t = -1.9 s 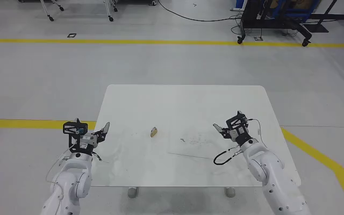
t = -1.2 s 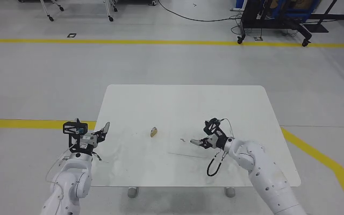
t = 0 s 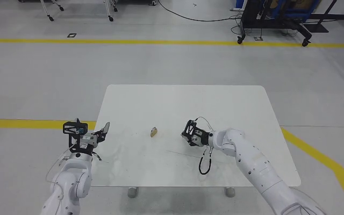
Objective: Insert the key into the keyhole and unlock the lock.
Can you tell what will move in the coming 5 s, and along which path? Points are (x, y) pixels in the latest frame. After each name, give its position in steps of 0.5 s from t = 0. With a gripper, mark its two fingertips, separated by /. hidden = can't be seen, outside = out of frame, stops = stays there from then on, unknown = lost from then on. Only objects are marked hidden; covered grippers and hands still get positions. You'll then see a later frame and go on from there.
small silver key: (182, 136) (182, 136) (187, 128) (189, 127) (189, 127) (189, 127) (188, 123) (185, 123) (175, 126) (176, 124) (175, 123)
robot's left gripper: (77, 120)/(111, 124) (77, 120)/(111, 124) (77, 120)/(111, 124) (87, 117)/(120, 122) (157, 121)/(161, 115) (158, 123)/(161, 116) (158, 123)/(161, 116) (165, 126)/(160, 124) (170, 127)/(168, 127) (175, 129)/(175, 129) (173, 125)/(173, 125)
robot's right gripper: (182, 136)/(182, 136) (181, 137)/(182, 137) (189, 125)/(189, 125) (189, 125)/(189, 125) (189, 125)/(189, 125) (189, 125)/(189, 125) (185, 123)/(185, 123) (186, 120)/(186, 120) (176, 124)/(176, 124) stops

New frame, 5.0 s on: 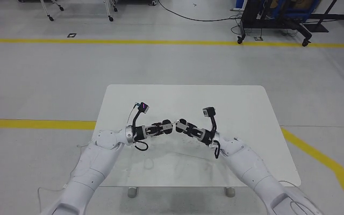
small silver key: (175, 123) (174, 124) (173, 124) (171, 122) (172, 126) (176, 134) (182, 138) (197, 129) (213, 120) stops
robot's left gripper: (173, 125)/(173, 125) (172, 126)/(172, 126) (172, 125)/(172, 125) (169, 121)/(169, 121) (174, 132)/(174, 132) (176, 140)/(177, 140) (177, 141)/(177, 141) (176, 140)/(178, 140) (172, 136)/(178, 139) (148, 121)/(168, 132) (146, 125)/(164, 134)
robot's right gripper: (176, 123)/(176, 123) (175, 124)/(175, 124) (173, 126)/(173, 126) (178, 128)/(174, 125) (186, 129)/(185, 126) (180, 138)/(180, 137) (178, 140)/(178, 140) (187, 131)/(187, 131) (214, 120)/(214, 120) stops

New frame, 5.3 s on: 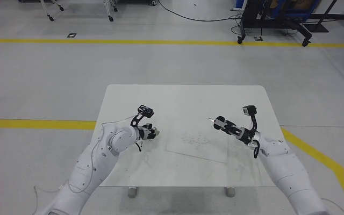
brass padlock: (154, 132) (154, 132) (154, 132) (155, 132) (154, 133) (154, 130) (158, 122) (161, 113) (165, 112) (170, 110) (175, 109)
small silver key: (213, 120) (213, 120) (213, 120) (213, 120) (213, 120) (209, 120) (198, 122) (188, 124) (188, 119) (188, 115) (188, 111)
robot's left gripper: (152, 128)/(160, 133) (155, 130)/(156, 130) (154, 129)/(155, 129) (153, 130)/(157, 132) (154, 129)/(158, 131) (156, 127)/(156, 127) (157, 120)/(157, 120) (164, 109)/(164, 109) (174, 106)/(174, 106) (179, 109)/(179, 109) (177, 104)/(177, 104)
robot's right gripper: (214, 120)/(214, 120) (214, 120)/(214, 120) (214, 120)/(214, 120) (214, 120)/(214, 120) (214, 120)/(214, 120) (214, 120)/(214, 120) (214, 120)/(214, 120) (189, 123)/(189, 123) (188, 115)/(188, 115) (189, 112)/(189, 112) (189, 110)/(189, 110)

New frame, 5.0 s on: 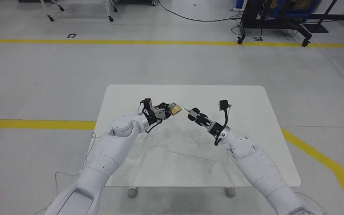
small silver key: (188, 111) (185, 111) (182, 111) (181, 112) (181, 112) (181, 113) (184, 115) (184, 115) (184, 116) (184, 118) (183, 121)
robot's right gripper: (189, 110)/(189, 110) (182, 115)/(182, 115) (183, 111)/(183, 111) (181, 112)/(181, 112) (182, 112)/(182, 112) (181, 113)/(181, 113) (184, 116)/(184, 116) (184, 116)/(184, 116) (184, 118)/(184, 118) (182, 118)/(182, 118) (183, 123)/(183, 123)

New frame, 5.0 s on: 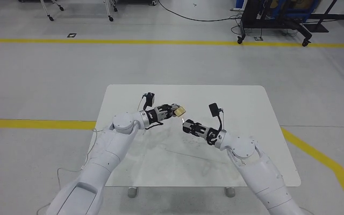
brass padlock: (178, 110) (180, 113) (181, 115) (181, 122) (181, 123) (181, 121) (181, 121) (182, 120) (183, 119) (181, 114) (180, 110)
small silver key: (183, 121) (185, 122) (185, 123) (183, 133) (185, 132) (184, 132) (186, 128) (188, 125) (189, 121) (188, 117) (186, 112)
robot's left gripper: (179, 107)/(179, 106) (181, 110)/(181, 110) (182, 112)/(182, 112) (183, 118)/(183, 118) (184, 119)/(184, 119) (184, 117)/(184, 117) (184, 118)/(184, 118) (184, 117)/(184, 117) (183, 116)/(183, 116) (178, 105)/(178, 105) (177, 105)/(178, 105)
robot's right gripper: (183, 123)/(183, 123) (184, 123)/(184, 123) (183, 125)/(183, 125) (182, 135)/(182, 135) (184, 134)/(184, 134) (183, 134)/(183, 134) (183, 133)/(183, 133) (185, 128)/(185, 128) (188, 121)/(188, 122) (191, 111)/(194, 123) (193, 112)/(191, 129)

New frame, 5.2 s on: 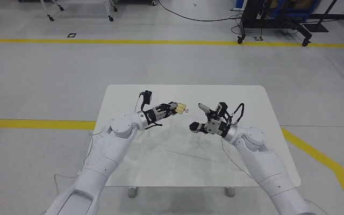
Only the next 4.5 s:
brass padlock: (179, 108) (178, 108) (177, 109) (177, 109) (177, 109) (178, 108) (180, 109) (183, 122) (187, 135) (185, 135)
small silver key: (185, 110) (183, 112) (181, 114) (180, 115) (181, 115) (184, 112) (186, 114) (188, 128) (190, 142) (186, 141)
robot's left gripper: (178, 105)/(178, 105) (177, 106)/(178, 106) (176, 104)/(176, 104) (178, 104)/(178, 103) (180, 105)/(180, 105) (183, 107)/(183, 107) (181, 105)/(181, 105) (183, 110)/(183, 110) (186, 131)/(187, 130) (175, 127)/(193, 122)
robot's right gripper: (200, 102)/(190, 126) (190, 108)/(186, 118) (183, 116)/(181, 122) (181, 113)/(179, 119) (179, 115)/(179, 115) (190, 107)/(190, 107) (187, 108)/(182, 117) (219, 93)/(203, 113) (248, 84)/(226, 102) (248, 84)/(226, 102)

